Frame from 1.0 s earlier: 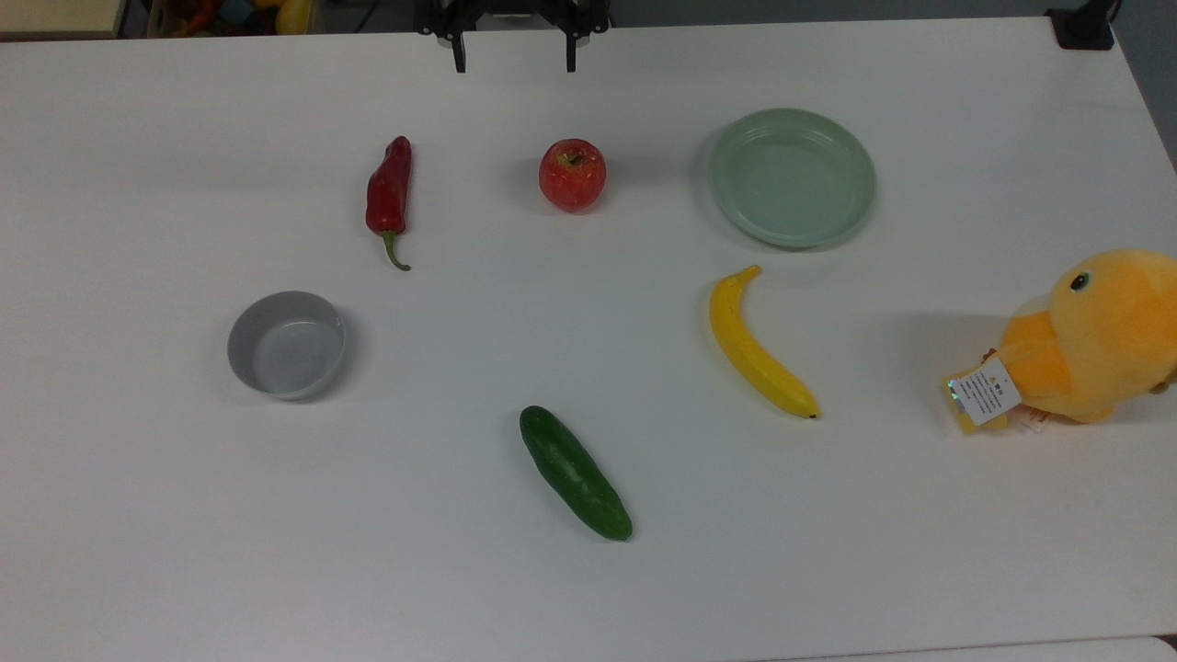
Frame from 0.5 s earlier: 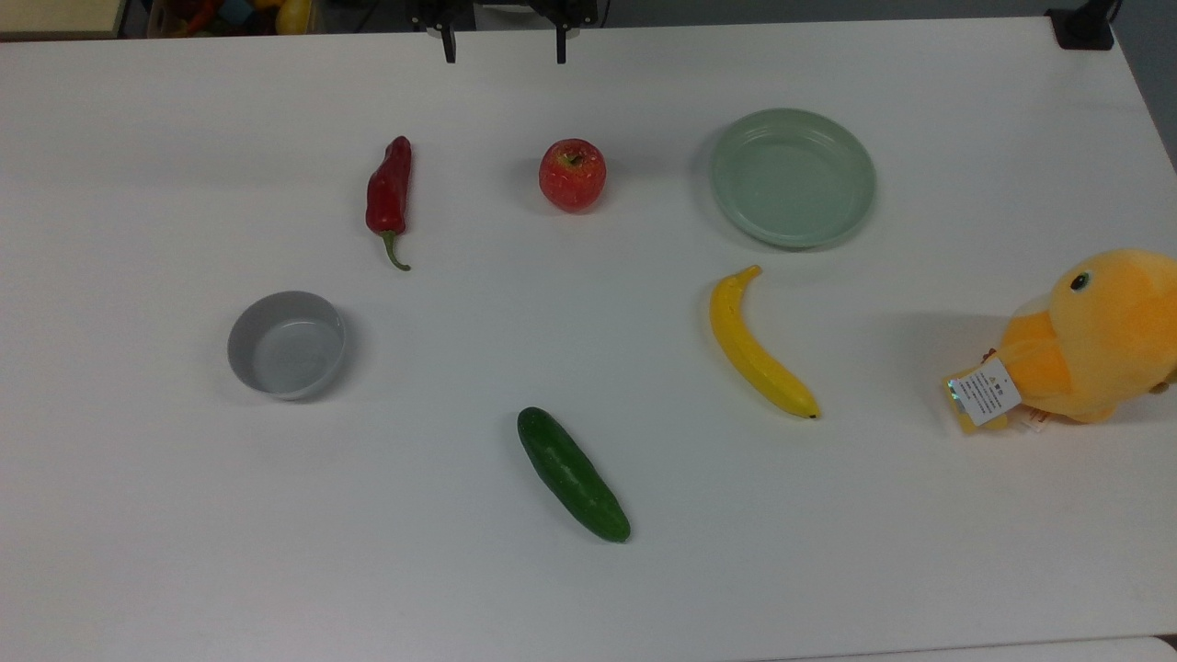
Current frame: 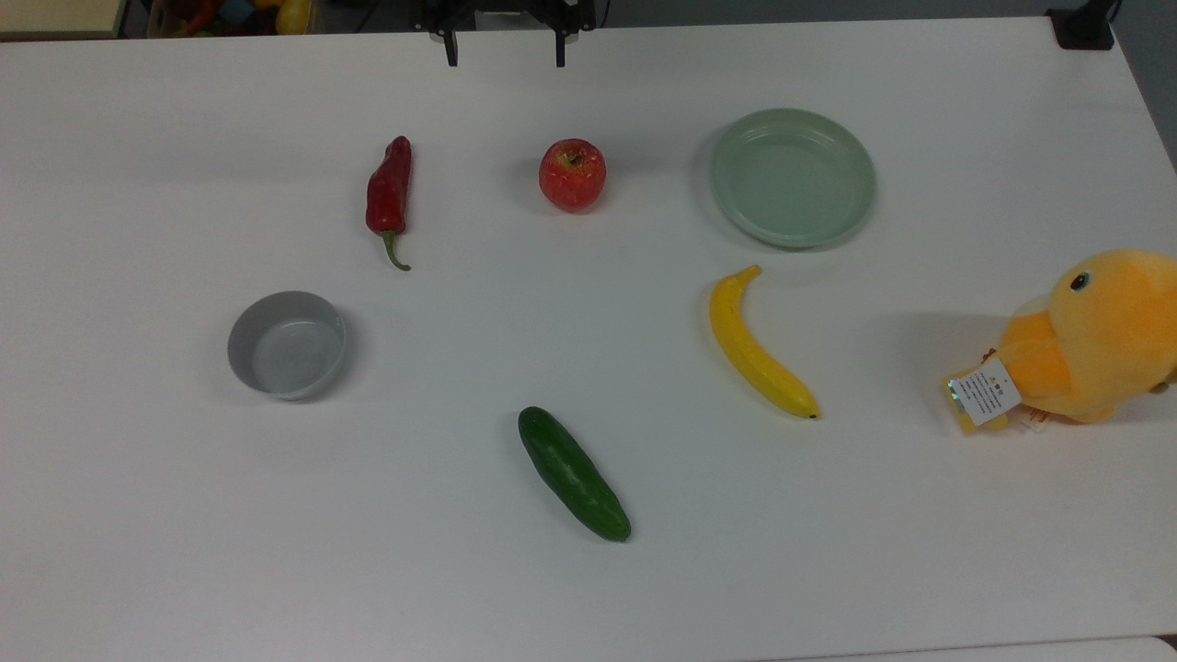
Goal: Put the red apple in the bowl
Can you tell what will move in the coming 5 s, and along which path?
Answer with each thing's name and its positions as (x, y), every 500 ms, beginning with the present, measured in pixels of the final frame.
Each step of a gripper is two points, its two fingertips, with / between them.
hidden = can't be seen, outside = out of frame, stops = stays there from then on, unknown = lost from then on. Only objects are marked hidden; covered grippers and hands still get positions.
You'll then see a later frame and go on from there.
red apple: (572, 175) (572, 175) (572, 175) (572, 175) (572, 175) (564, 177) (545, 184) (413, 215) (314, 264) (276, 322) (270, 347)
gripper: (458, 60)/(555, 62) (481, 86)/(568, 85) (527, 108)/(606, 101) (535, 147)/(609, 139) (532, 156)/(606, 148) (537, 165)/(593, 158) (515, 171)/(575, 166) (379, 178)/(446, 186) (275, 242)/(343, 257) (241, 269)/(323, 289) (243, 271)/(330, 293)

